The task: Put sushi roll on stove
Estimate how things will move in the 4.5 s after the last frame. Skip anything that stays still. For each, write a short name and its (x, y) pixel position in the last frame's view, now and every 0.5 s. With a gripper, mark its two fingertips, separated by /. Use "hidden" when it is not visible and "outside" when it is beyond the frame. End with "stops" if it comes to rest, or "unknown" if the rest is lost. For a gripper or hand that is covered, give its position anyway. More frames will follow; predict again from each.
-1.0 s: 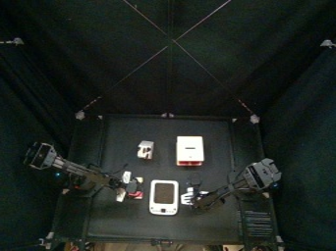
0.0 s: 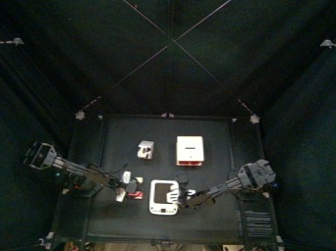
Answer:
orange and white sushi roll: hidden hidden (175, 205) (174, 205) (173, 205) (174, 200) (176, 196) stops
robot's left gripper: (141, 186)/(136, 198) (141, 186)/(136, 198) (140, 185)/(136, 198) (140, 185)/(136, 197) (140, 184)/(136, 197) (139, 184)/(135, 196) (133, 183)/(130, 195) stops
robot's right gripper: (169, 194)/(178, 193) (162, 190)/(171, 190) (162, 191)/(171, 190) (162, 193)/(170, 191) (165, 193)/(174, 191) (164, 194)/(173, 192) (168, 193)/(177, 189) (166, 190)/(175, 186) (165, 191)/(175, 188) (168, 192)/(178, 189)

